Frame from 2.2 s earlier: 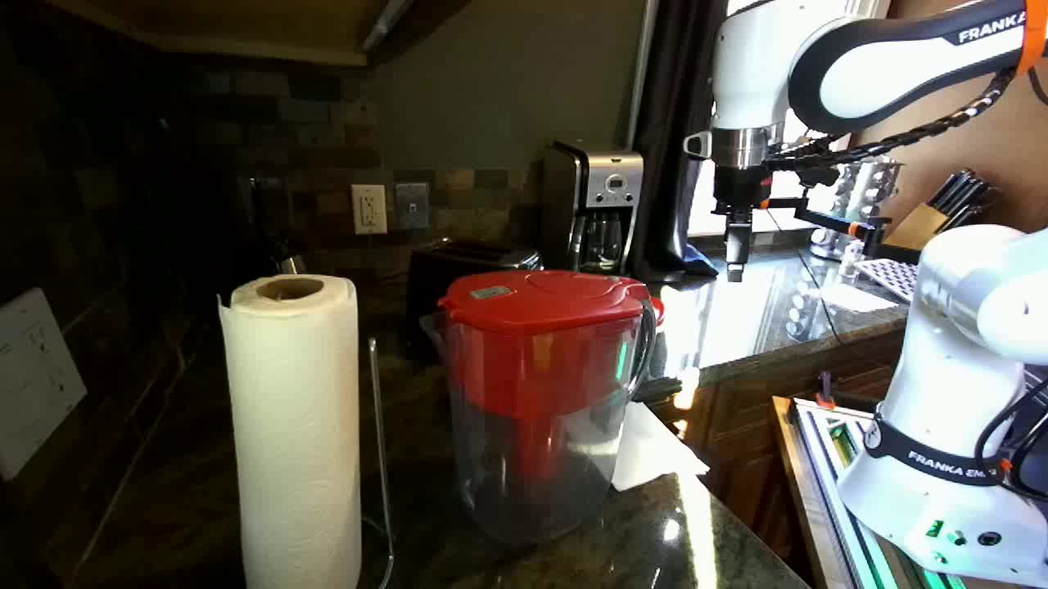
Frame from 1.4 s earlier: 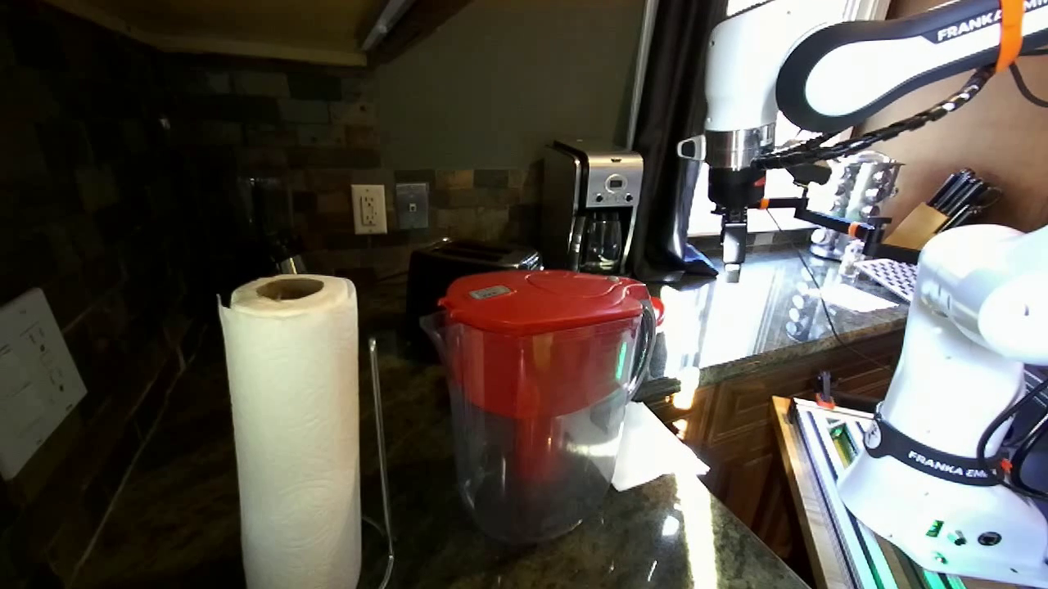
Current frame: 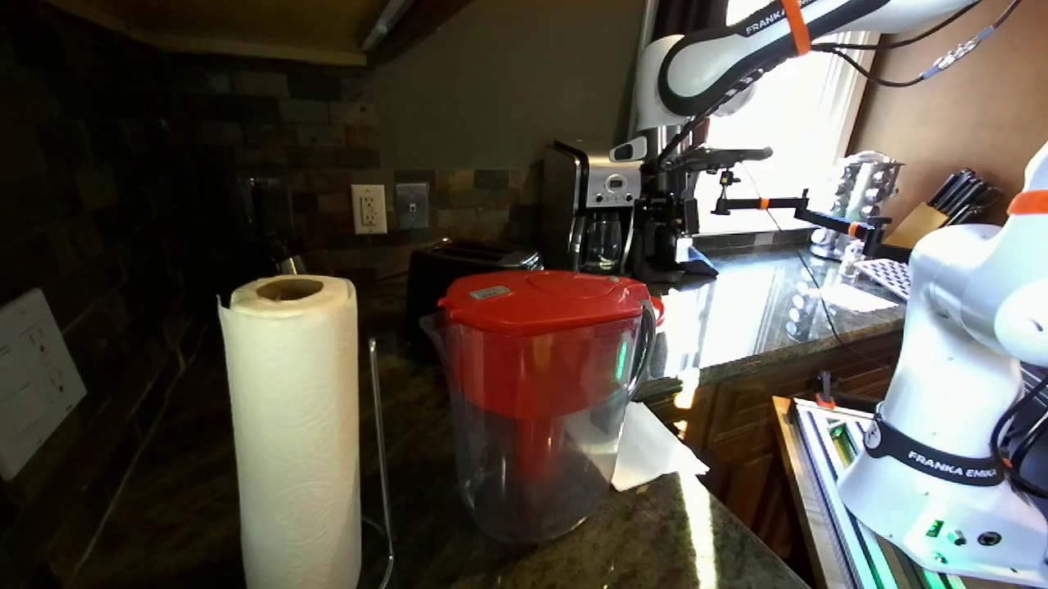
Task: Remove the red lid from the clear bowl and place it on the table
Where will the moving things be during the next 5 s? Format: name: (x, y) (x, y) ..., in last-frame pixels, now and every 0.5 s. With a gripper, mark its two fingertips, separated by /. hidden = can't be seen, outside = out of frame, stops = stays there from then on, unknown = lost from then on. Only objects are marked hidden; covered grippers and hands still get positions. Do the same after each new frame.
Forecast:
gripper: (651, 255)/(681, 260) (649, 254)/(678, 260) (634, 256)/(663, 260) (618, 265)/(643, 268) (610, 275)/(632, 277) (605, 285)/(623, 286) (601, 289)/(616, 288) (600, 292)/(613, 291) stops

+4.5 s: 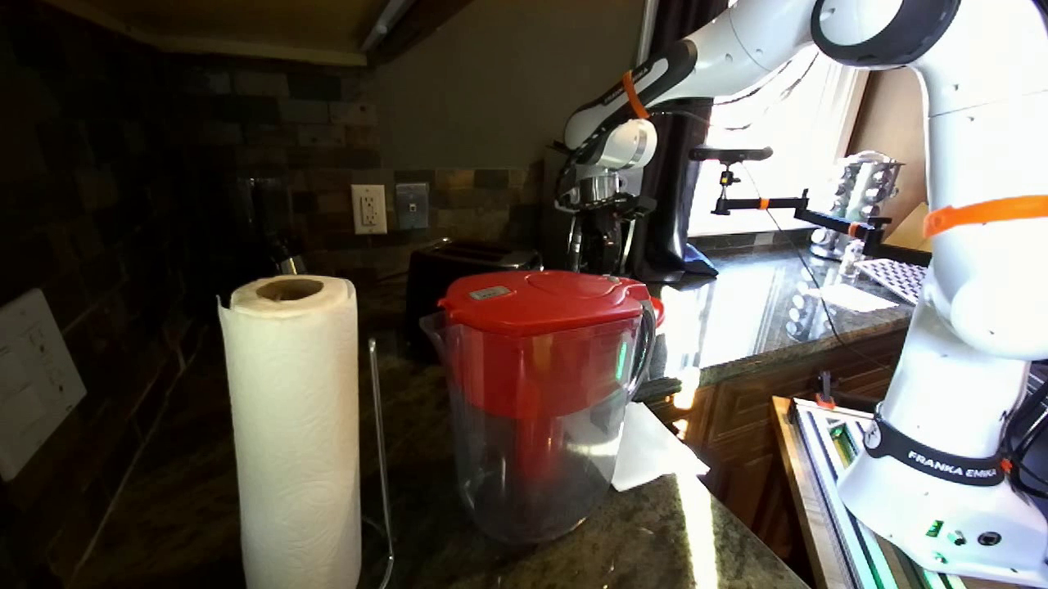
red bowl lid: (619, 308) (619, 308) (623, 304) (626, 300) (639, 288) (652, 270) (656, 254) (653, 249) hidden hidden hidden
gripper: (604, 293)/(607, 293) (604, 292)/(607, 292) (609, 290)/(612, 288) (609, 284)/(613, 282) (614, 273)/(618, 271) (624, 253)/(629, 249) (632, 231)/(636, 227) (621, 240)/(623, 237) (601, 267)/(600, 265) (603, 278)/(602, 277) (616, 265)/(614, 264)

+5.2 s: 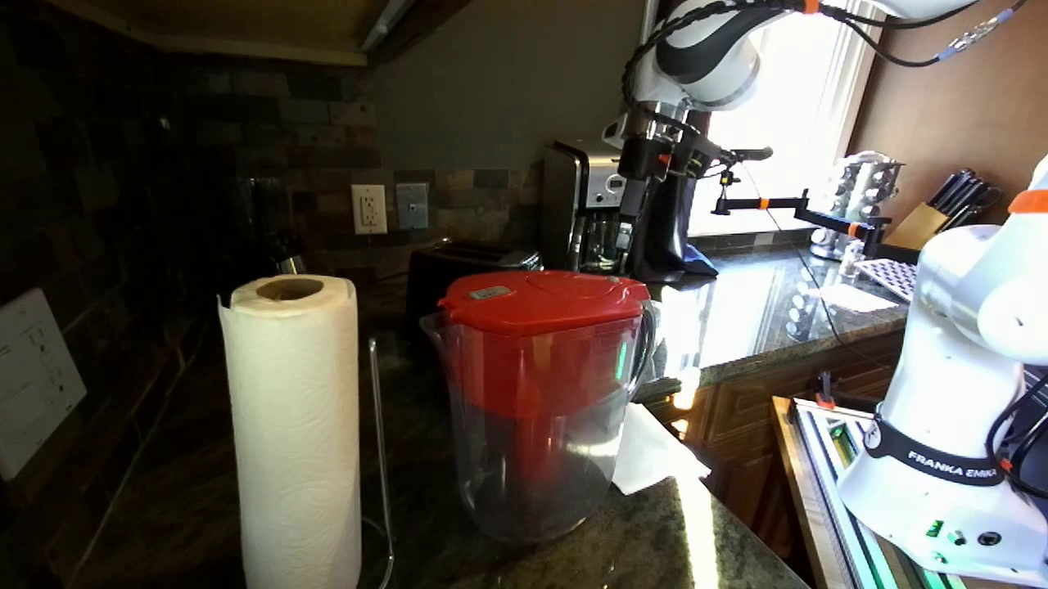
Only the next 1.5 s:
gripper: (624, 252)/(622, 250) (644, 220)/(644, 219) (663, 200)/(665, 201) (668, 198)/(670, 199)

